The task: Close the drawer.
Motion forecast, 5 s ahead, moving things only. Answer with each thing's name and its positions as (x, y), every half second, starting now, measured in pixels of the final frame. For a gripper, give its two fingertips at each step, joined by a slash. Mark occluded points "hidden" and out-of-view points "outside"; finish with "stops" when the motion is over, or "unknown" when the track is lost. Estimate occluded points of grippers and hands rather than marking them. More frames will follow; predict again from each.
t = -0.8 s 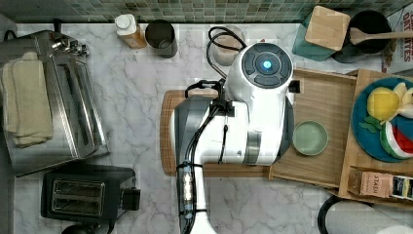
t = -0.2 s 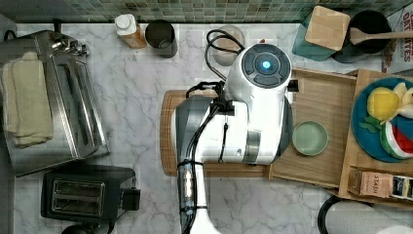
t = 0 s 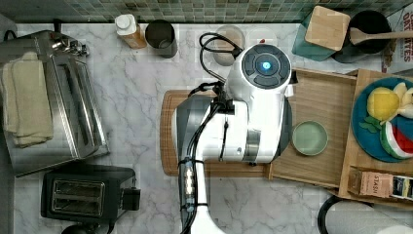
wooden drawer with black handle: (311, 127) (311, 127) (311, 127) (311, 127) (311, 127) (311, 127) (311, 127) (323, 128) (345, 132) (359, 134) (374, 136)
small green bowl: (310, 138) (310, 138) (310, 138) (310, 138) (310, 138) (310, 138) (310, 138) (321, 140) (343, 144) hidden hidden
gripper: (237, 106)/(232, 103) (237, 97)/(232, 95) (241, 97)/(235, 95) (236, 108)/(230, 107) (235, 106)/(230, 105) (243, 119)/(238, 118) (251, 123)/(246, 123) (267, 126)/(262, 126) (291, 124)/(286, 124) (323, 127)/(318, 127) (326, 127)/(321, 127)

